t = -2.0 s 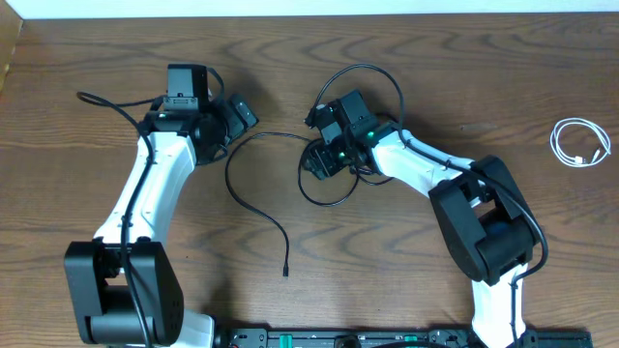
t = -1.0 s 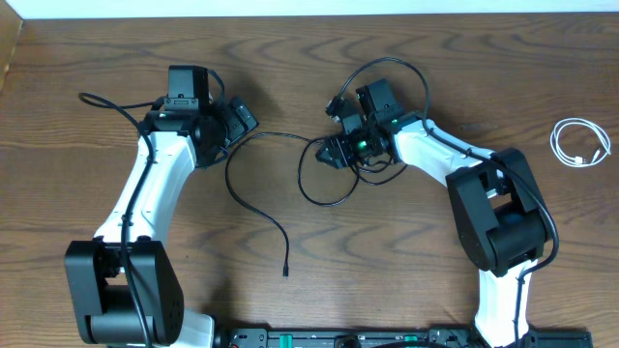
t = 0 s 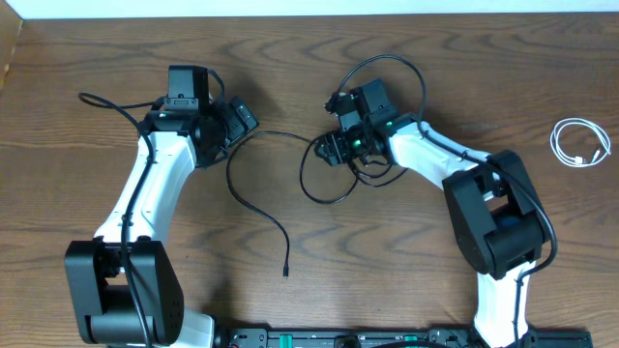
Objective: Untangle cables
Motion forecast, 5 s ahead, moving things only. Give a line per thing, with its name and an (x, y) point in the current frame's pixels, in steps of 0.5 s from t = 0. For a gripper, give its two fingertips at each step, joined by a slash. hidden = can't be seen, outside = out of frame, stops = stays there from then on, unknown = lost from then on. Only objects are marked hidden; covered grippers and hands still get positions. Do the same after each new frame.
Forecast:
long black cable: (290, 180) (281, 191) (282, 193) (282, 193) (282, 193) (282, 191) (281, 187) stops
robot's right gripper: (315, 152)/(336, 143) (292, 169)/(314, 156) (305, 155)/(328, 144) (327, 155)/(330, 154) (324, 159)/(332, 157) (330, 163)/(334, 161) (329, 159)/(333, 158) (325, 155)/(329, 154) (328, 155)/(328, 155) (326, 156)/(326, 156) (315, 156)/(318, 154)

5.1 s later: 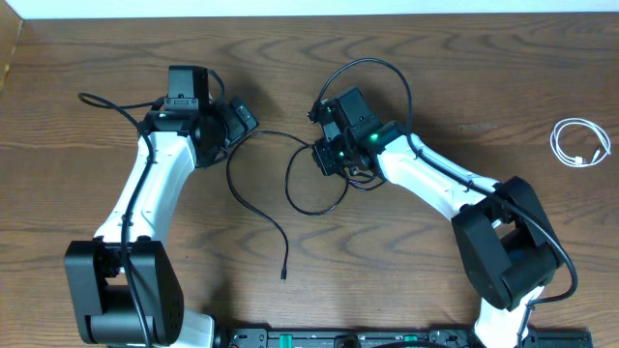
robot's right gripper: (314, 156)/(320, 154) (317, 173)/(327, 169) (320, 179)/(335, 170) (323, 181)/(339, 168) (324, 187)/(343, 170) (335, 187)/(354, 175) (336, 185)/(349, 178) (339, 185)/(350, 180) (345, 180)/(350, 178) (334, 186)/(342, 182) (333, 190)/(341, 186)

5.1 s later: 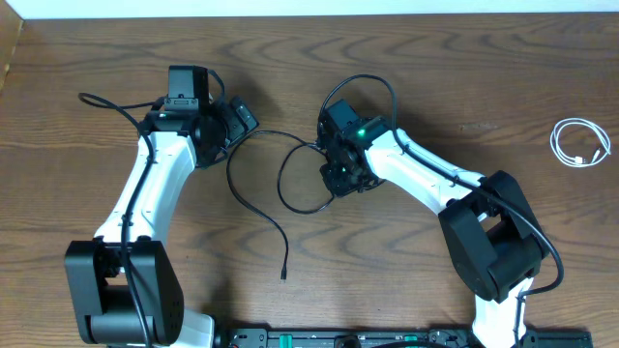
coiled black cable: (364, 159) (363, 160) (359, 160) (356, 161) (350, 161) (350, 161) (350, 162) (350, 163) (350, 163) stops
robot's right gripper: (335, 189)/(339, 187) (338, 187)/(343, 185) (315, 191)/(326, 187) (331, 198)/(331, 198) (342, 182)/(344, 181) (333, 185)/(344, 181) (330, 189)/(338, 187) (330, 192)/(336, 190) (331, 185)/(331, 185) (340, 170)/(340, 170) (344, 168)/(344, 168)

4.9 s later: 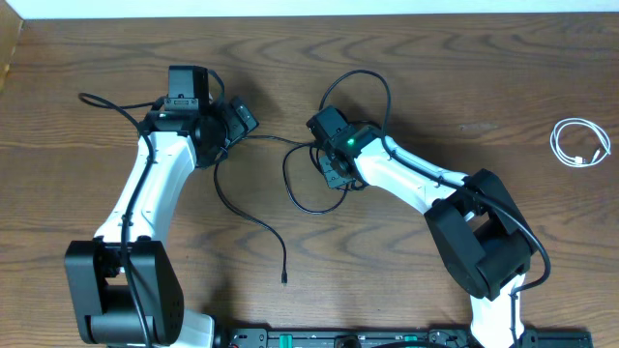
coiled black cable: (347, 159) (347, 159) (347, 159) (347, 159) (347, 159) (347, 159) (347, 162) (340, 164) (338, 163) (338, 185) (338, 190)
robot's right gripper: (344, 169)/(344, 169) (345, 164)/(351, 161) (321, 161)/(342, 149) (316, 172)/(331, 162) (316, 175)/(323, 170) (322, 176)/(322, 176) (323, 177)/(323, 177) (311, 169)/(311, 169) (327, 107)/(327, 107) (364, 93)/(364, 93) (382, 120)/(395, 118)

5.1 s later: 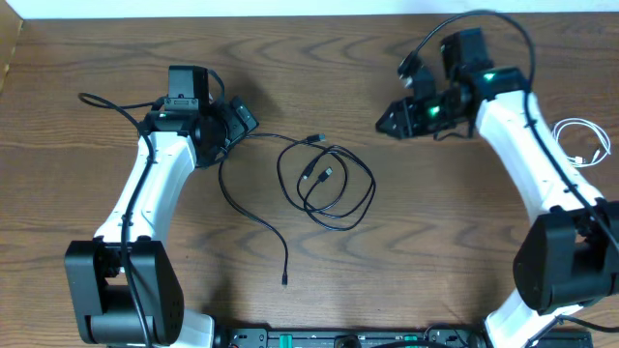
robot's right gripper: (376, 129)/(390, 127) (330, 163)/(332, 162) (314, 178)/(317, 177) (327, 168)/(338, 164) (348, 171)/(365, 165) (361, 184)/(377, 179) (378, 184)/(388, 182) (380, 182)/(384, 181) (373, 188)/(374, 187) (382, 189)/(388, 188) (391, 184)/(400, 183)

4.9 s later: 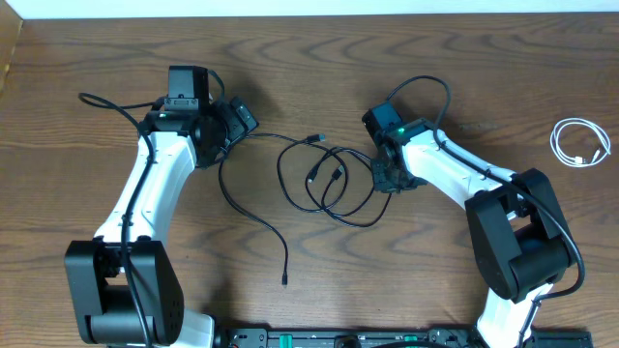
long black cable: (278, 186) (278, 186) (283, 186) (291, 188) stops
coiled black cable: (348, 188) (352, 187) (375, 182) (386, 182) (384, 182) (379, 184) (373, 186) stops
robot's right gripper: (391, 185)/(399, 184) (397, 181)/(397, 181) (423, 177)/(423, 177) (434, 176)/(434, 176) (423, 180)/(423, 180) (360, 195)/(374, 187) (358, 176)/(376, 167) (354, 152)/(375, 163) (361, 147)/(372, 163) (359, 148)/(367, 161) (358, 148)/(364, 157)

